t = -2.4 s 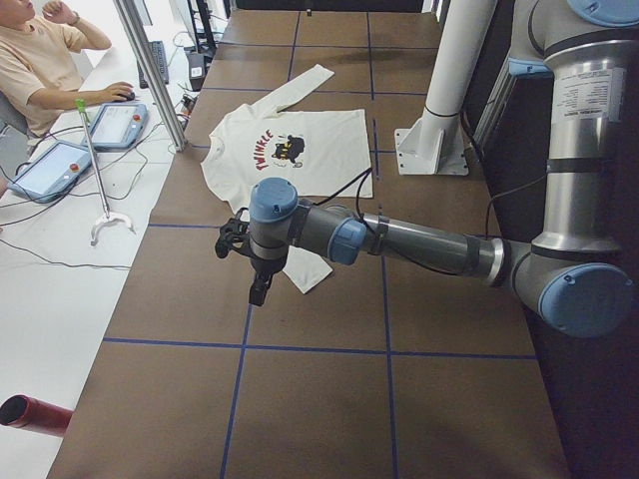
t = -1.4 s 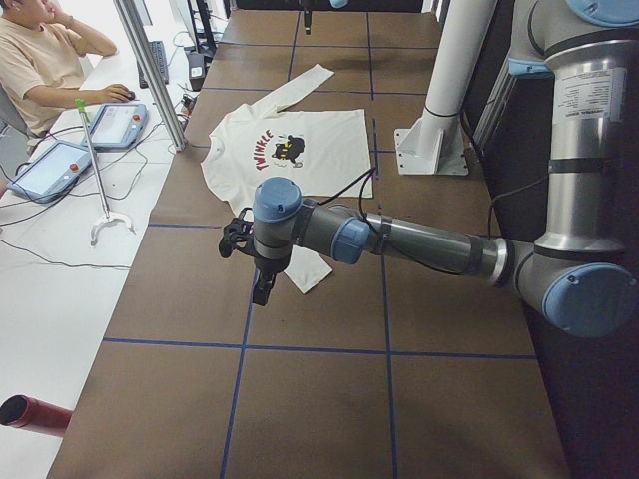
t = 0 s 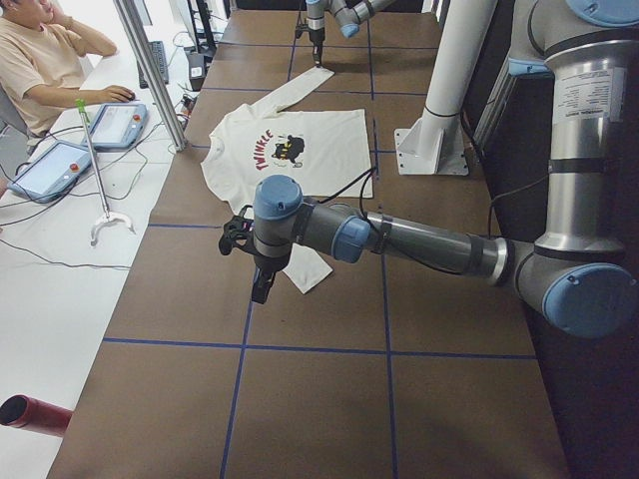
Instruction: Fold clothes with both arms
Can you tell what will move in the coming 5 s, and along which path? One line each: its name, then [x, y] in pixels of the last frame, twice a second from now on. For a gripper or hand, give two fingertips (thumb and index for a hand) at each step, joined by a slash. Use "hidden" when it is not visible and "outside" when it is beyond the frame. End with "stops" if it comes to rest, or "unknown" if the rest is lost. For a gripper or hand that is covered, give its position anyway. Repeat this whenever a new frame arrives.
robot's left gripper: [263, 299]/[276, 268] [263, 299]/[276, 268] [263, 300]/[276, 269] [263, 300]/[277, 269] [262, 299]/[276, 268] [256, 289]/[272, 259] [249, 279]/[267, 250] [244, 271]/[264, 244] [270, 260]/[281, 233] [295, 270]/[300, 246] [295, 283]/[299, 261]
robot's right gripper: [319, 68]/[320, 66] [318, 68]/[319, 66] [316, 68]/[318, 63] [315, 66]/[315, 66] [304, 72]/[304, 72] [275, 98]/[275, 98] [277, 156]/[277, 156] [272, 174]/[276, 170] [258, 128]/[269, 124] [272, 78]/[280, 74] [277, 62]/[284, 59]

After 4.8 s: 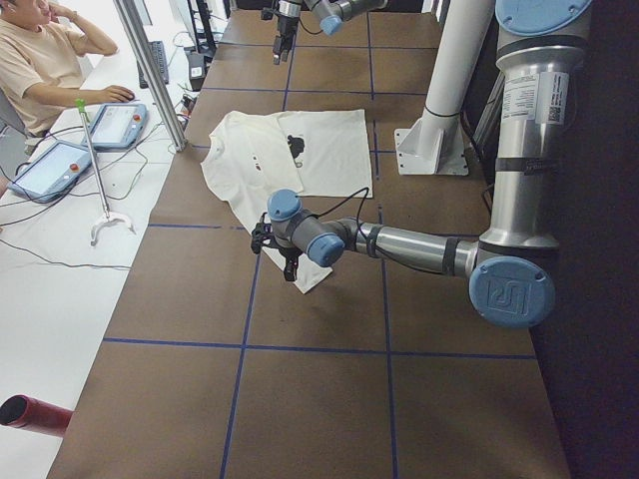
cream long-sleeved shirt with cat print: [283, 167] [283, 167] [283, 167] [283, 166] [283, 165] [284, 161] [285, 157] stops
human hand on the right: [124, 91]/[134, 93] [124, 90]/[133, 92] [124, 90]/[133, 92] [124, 90]/[133, 92] [122, 89]/[131, 91] [86, 64]/[92, 62] [51, 39]/[52, 33] [16, 15]/[13, 4] [63, 46]/[66, 44] [98, 69]/[106, 75] [99, 70]/[107, 75]
robot's left gripper: [294, 278]/[299, 255] [299, 289]/[303, 268] [304, 292]/[307, 276] [306, 295]/[309, 281] [307, 268]/[307, 268] [296, 173]/[296, 173] [291, 101]/[291, 100] [296, 101]/[296, 96] [285, 114]/[285, 99] [306, 135]/[305, 118] [311, 143]/[311, 126]
robot's right gripper: [276, 65]/[283, 62] [278, 61]/[285, 58] [278, 59]/[286, 57] [279, 57]/[286, 55] [280, 55]/[288, 54] [282, 45]/[290, 44] [287, 38]/[293, 36] [291, 37]/[297, 35] [302, 53]/[307, 51] [335, 99]/[340, 96] [354, 115]/[360, 109]

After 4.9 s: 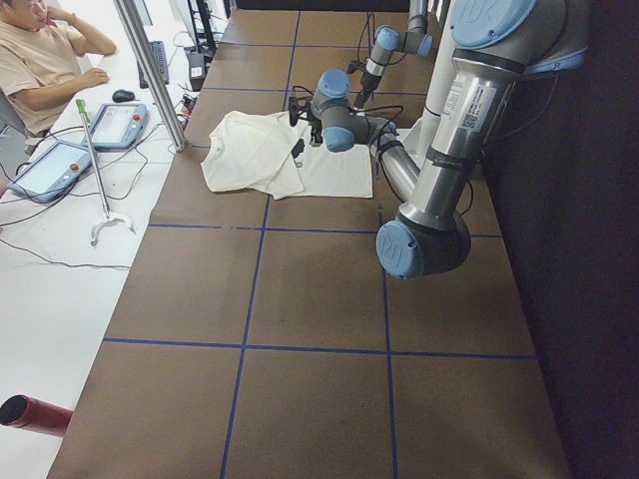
robot's left gripper: [311, 143]/[310, 126] [311, 144]/[310, 126] [312, 143]/[311, 125] [315, 141]/[313, 123] [349, 159]/[344, 143] [366, 182]/[360, 169] [368, 195]/[363, 183] [370, 198]/[365, 188] [371, 199]/[366, 190] [371, 201]/[367, 192] [370, 195]/[370, 194]

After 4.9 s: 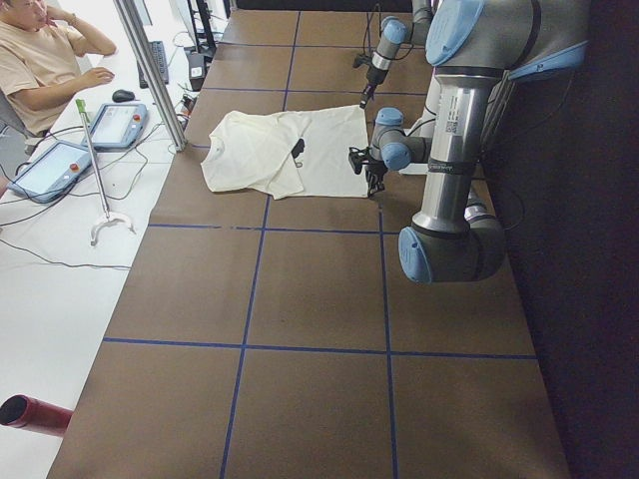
cream long-sleeved shirt with cat print: [287, 153] [279, 152] [272, 152] [264, 152] [256, 153] stops
robot's left gripper: [371, 197]/[369, 194] [372, 181]/[372, 180] [349, 159]/[349, 159] [281, 156]/[281, 156] [241, 169]/[241, 169] [229, 183]/[229, 182] [227, 189]/[226, 183] [222, 181]/[221, 173] [222, 178]/[221, 168] [224, 186]/[223, 176] [226, 188]/[225, 178]
robot's right gripper: [361, 108]/[361, 108] [361, 106]/[361, 106] [341, 95]/[341, 94] [287, 91]/[287, 91] [251, 98]/[251, 98] [244, 101]/[244, 101] [243, 106]/[244, 105] [251, 103]/[255, 99] [286, 101]/[292, 96] [292, 105]/[301, 102] [288, 110]/[298, 106]

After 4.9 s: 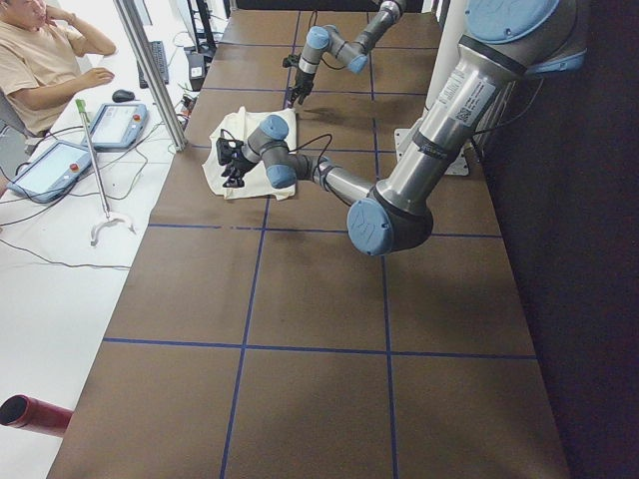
cream long-sleeved shirt with cat print: [252, 154] [252, 154] [262, 150] [294, 138] [326, 126] [332, 124] [332, 124] [332, 124] [332, 124] [332, 124] [321, 135]
robot's left gripper: [226, 187]/[224, 178] [227, 188]/[225, 178] [226, 186]/[225, 177] [230, 176]/[229, 167] [263, 151]/[261, 139] [296, 140]/[294, 121] [324, 154]/[315, 133] [331, 165]/[321, 148] [330, 168]/[321, 153] [325, 168]/[320, 161] [301, 164]/[300, 163]
robot's right gripper: [289, 109]/[298, 106] [287, 111]/[294, 108] [297, 108]/[297, 108] [352, 91]/[352, 91] [383, 101]/[384, 100] [350, 95]/[357, 92] [310, 84]/[319, 82] [297, 88]/[307, 86] stops

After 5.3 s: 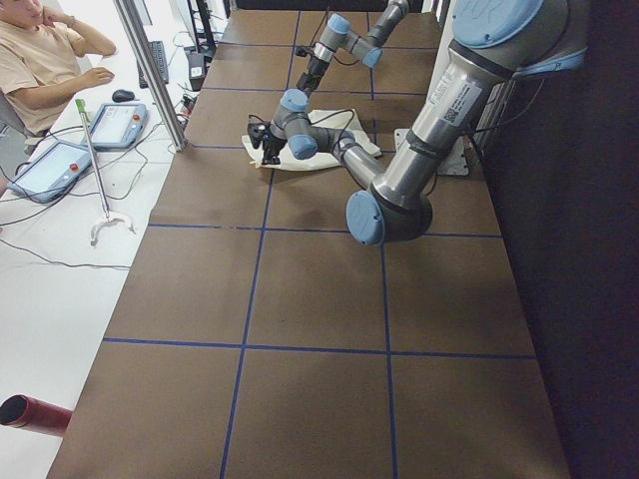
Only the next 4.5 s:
cream long-sleeved shirt with cat print: [313, 143] [300, 147] [287, 151] [281, 153] stops
robot's left gripper: [260, 164]/[259, 163] [224, 156]/[224, 155] [235, 154]/[233, 142] [252, 162]/[251, 140] [254, 164]/[253, 140] stops
robot's right gripper: [296, 99]/[305, 99] [297, 103]/[305, 104] [296, 117]/[305, 115] [309, 139]/[314, 129] [321, 141]/[321, 128] [332, 143]/[331, 129] [334, 123]/[331, 110] [331, 124]/[332, 112] [324, 132]/[333, 125] [327, 134]/[337, 128]

